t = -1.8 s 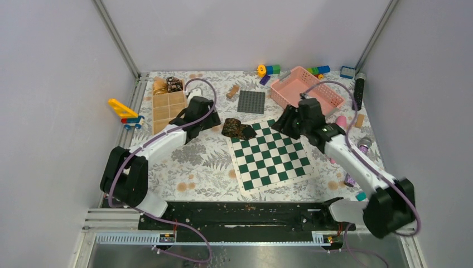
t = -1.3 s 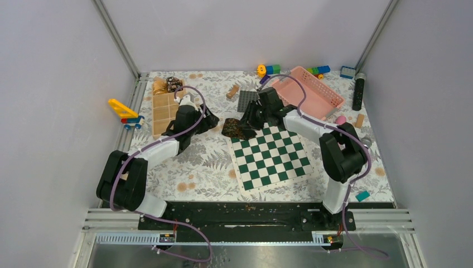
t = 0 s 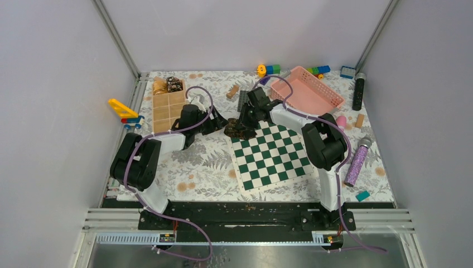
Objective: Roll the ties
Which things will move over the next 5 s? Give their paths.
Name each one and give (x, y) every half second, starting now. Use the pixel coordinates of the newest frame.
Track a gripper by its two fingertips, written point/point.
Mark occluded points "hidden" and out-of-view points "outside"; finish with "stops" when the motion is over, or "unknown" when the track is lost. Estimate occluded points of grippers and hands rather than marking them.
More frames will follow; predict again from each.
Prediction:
robot's left gripper: (217, 126)/(228, 122) (222, 126)/(233, 122) (227, 129)/(236, 126) (229, 129)/(237, 127) (231, 128)/(237, 126) (231, 128)/(237, 127) (234, 129)/(240, 128) (232, 128)/(238, 127) stops
robot's right gripper: (236, 128)/(239, 130) (237, 129)/(241, 130) (238, 132)/(242, 133) (239, 132)/(242, 133) (242, 131)/(247, 134) (254, 121)/(260, 123) (252, 134)/(256, 136) (246, 129)/(249, 132) (248, 127)/(254, 130) (242, 128)/(246, 130) (241, 130)/(244, 131)

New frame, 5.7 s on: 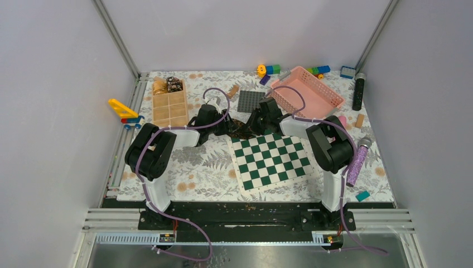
dark brown patterned tie: (240, 129) (240, 130) (241, 130) (241, 129) (241, 129) (238, 127) (223, 119) (193, 95) (179, 93) (176, 95) (173, 98)
robot's left gripper: (230, 129)/(237, 127) (229, 129)/(241, 127) (232, 130)/(242, 128) (234, 131)/(241, 129) (235, 130)/(240, 129) (232, 128)/(237, 127) (220, 119)/(227, 119) (185, 94)/(193, 93) (172, 96)/(180, 94) (169, 99)/(177, 97) (167, 102)/(176, 99)
robot's right gripper: (242, 130)/(245, 132) (243, 130)/(245, 132) (244, 130)/(246, 132) (244, 131)/(246, 132) (251, 124)/(258, 128) (268, 121)/(275, 125) (266, 123)/(273, 126) (218, 116)/(225, 118) (182, 120)/(193, 122) (185, 128)/(196, 130) (190, 126)/(195, 127)

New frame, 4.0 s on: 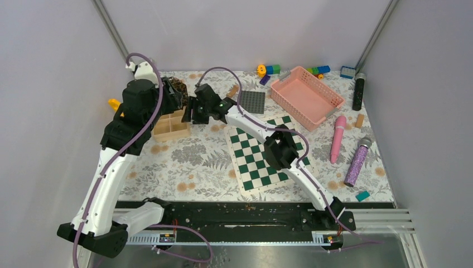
dark brown patterned tie: (178, 93) (175, 95) (173, 98) (180, 104) (187, 111) (200, 116) (214, 111) (219, 116) (221, 120) (219, 122) (217, 123)
wooden compartment box: (170, 110) (171, 110) (172, 110) (194, 121) (216, 133) (225, 138) stops
rolled orange tie: hidden hidden (158, 87) (179, 96) (200, 106) (210, 111) hidden hidden hidden hidden hidden
rolled dark floral tie: (174, 84) (174, 84) (173, 84) (194, 93) (215, 102) (224, 107) stops
green and white checkered mat: (269, 155) (269, 155) (269, 155) (276, 157) (282, 160) (287, 161) stops
robot's left gripper: (171, 96)/(180, 94) (168, 99)/(177, 97) (167, 102)/(176, 99) (169, 105)/(177, 103) (180, 111)/(187, 110) (195, 116)/(202, 114) (210, 112)/(217, 110) (216, 114)/(222, 112) (216, 119)/(222, 117) (210, 121)/(217, 119) (209, 124)/(215, 122)
robot's right gripper: (183, 121)/(193, 122) (185, 128)/(196, 130) (191, 126)/(195, 127) (223, 132)/(223, 132) (244, 147)/(244, 147) (247, 154)/(253, 153) (256, 130)/(268, 129) (270, 143)/(282, 142) stops

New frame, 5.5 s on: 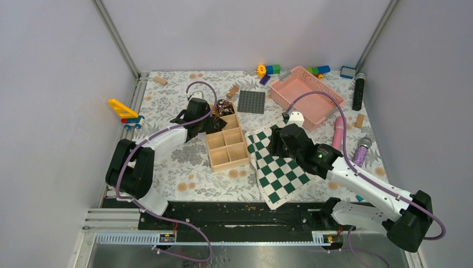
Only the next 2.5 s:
robot's left gripper: (207, 126)/(213, 124) (205, 127)/(212, 125) (208, 127)/(215, 126) (205, 129)/(217, 127) (199, 123)/(220, 119) (181, 112)/(204, 107)
robot's right gripper: (269, 145)/(281, 145) (269, 147)/(281, 146) (270, 147)/(282, 147) (271, 147)/(283, 147) (272, 146)/(285, 146) (293, 127)/(313, 133)

